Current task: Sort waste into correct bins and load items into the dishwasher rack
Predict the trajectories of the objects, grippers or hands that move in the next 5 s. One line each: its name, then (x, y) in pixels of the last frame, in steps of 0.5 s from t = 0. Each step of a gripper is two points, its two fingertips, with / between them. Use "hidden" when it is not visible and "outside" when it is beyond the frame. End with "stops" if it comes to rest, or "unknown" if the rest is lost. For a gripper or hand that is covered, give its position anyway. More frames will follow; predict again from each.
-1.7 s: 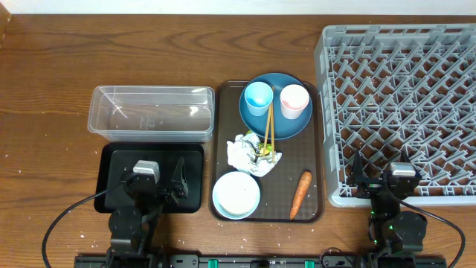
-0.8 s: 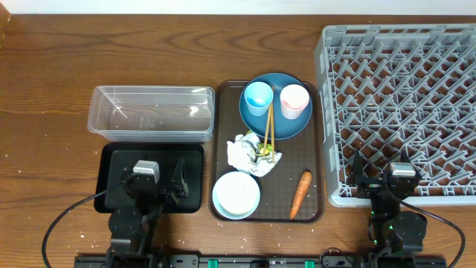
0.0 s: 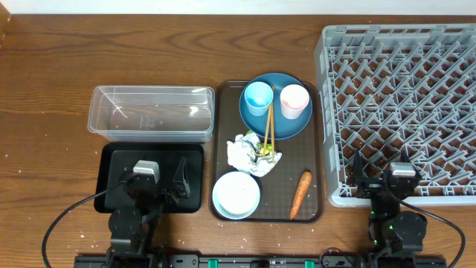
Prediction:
light blue bowl: (236, 195) (236, 195) (236, 195) (236, 195) (236, 195) (235, 194) (235, 194) hidden (172, 179) (166, 175) (162, 170)
white rice: (237, 194) (237, 194) (237, 194) (237, 194) hidden hidden hidden hidden (171, 183) (163, 183) (154, 185)
robot's left gripper: (146, 155)/(183, 159) (157, 172)/(194, 183) (156, 182)/(194, 179) (168, 184)/(207, 180) (225, 188)/(264, 194) (247, 196)/(267, 200) (253, 199)/(255, 199) (255, 195)/(255, 195) (207, 181)/(208, 181) (177, 172)/(178, 172) (166, 165)/(166, 165)

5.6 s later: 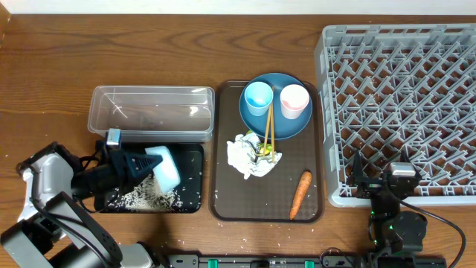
light blue bowl: (164, 169) (163, 166) (161, 164) (159, 161) (153, 152) (152, 142) (174, 157) (205, 170) (228, 179) (238, 190) (242, 194)
robot's left gripper: (160, 159)/(160, 158) (159, 153)/(159, 153) (155, 152)/(155, 152) (155, 152)/(154, 152) (155, 152)/(154, 152) (153, 136)/(153, 136) (188, 155)/(188, 155) (228, 171)/(229, 171) (254, 187)/(255, 187) (259, 192)/(261, 193) (248, 193)/(262, 197)

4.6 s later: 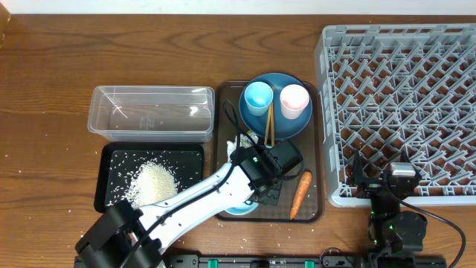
carrot: (300, 194) (300, 194) hidden hidden hidden hidden hidden (157, 177) (160, 179) (162, 181) hidden
robot's left gripper: (258, 192)/(261, 193) (253, 191)/(267, 195) (297, 199)/(312, 207) (295, 195)/(309, 203) (299, 196)/(304, 199) (264, 147)/(270, 149) (159, 129)/(165, 127) (153, 173)/(159, 171) (150, 183)/(167, 176) (174, 159)/(195, 155) (230, 154)/(255, 162)

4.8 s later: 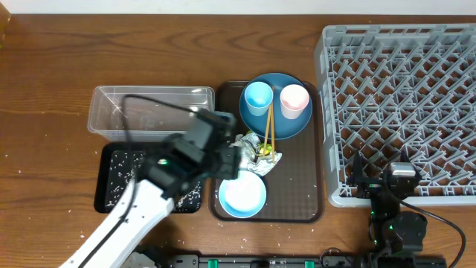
crumpled white napkin: (251, 156) (251, 156) (251, 156) (250, 154) (248, 153) (247, 147) (242, 143) (215, 130) (171, 112) hidden (173, 121)
robot's left gripper: (216, 153)/(240, 158) (238, 157)/(262, 167) (240, 159)/(263, 168) (244, 159)/(262, 166) (248, 165)/(250, 166) (249, 157)/(249, 158) (241, 152)/(242, 153) (220, 122)/(221, 122) (169, 109)/(185, 108) (177, 119)/(205, 119) (214, 156)/(238, 158)

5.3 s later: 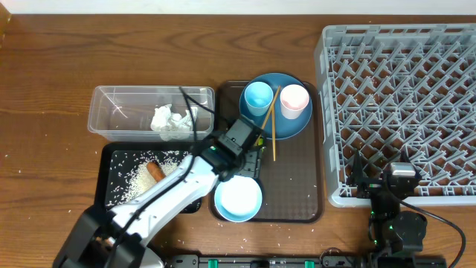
yellow-green wrapper: (252, 142) (252, 142) (252, 142) hidden hidden hidden hidden hidden hidden hidden (186, 109)
robot's left gripper: (232, 157)/(256, 161) (231, 159)/(255, 164) (223, 143)/(247, 147) (225, 139)/(251, 143) (234, 140)/(260, 144) (246, 143)/(250, 144) (226, 120)/(228, 120) (168, 112)/(188, 107) (194, 105)/(218, 102) (228, 98)/(247, 95) (239, 99)/(257, 97)

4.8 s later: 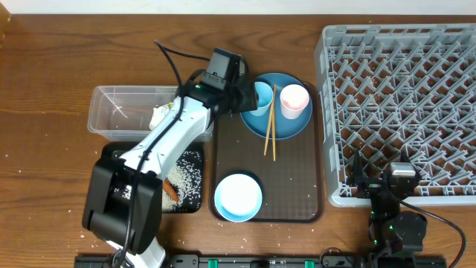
light blue cup: (258, 98) (258, 98) (259, 98) (239, 78) (220, 70) (218, 76) (232, 88) (255, 106) (279, 124) (291, 137) (295, 138)
robot's left gripper: (239, 99)/(257, 96) (239, 104)/(255, 102) (247, 100)/(247, 100) (223, 77)/(224, 77) (196, 73)/(197, 73) (201, 81)/(201, 80) (222, 92)/(222, 91) (253, 111)/(253, 110) (266, 121)/(266, 121) (276, 131)/(276, 131) (280, 132)/(281, 132)
robot's right gripper: (357, 151)/(400, 152) (357, 151)/(400, 152) (357, 151)/(400, 152) (357, 151)/(400, 152) (357, 151)/(400, 152) (330, 161)/(360, 148) (318, 167)/(322, 139) (316, 162)/(311, 137) (322, 170)/(314, 137) (317, 167)/(308, 138) (309, 155)/(304, 134)

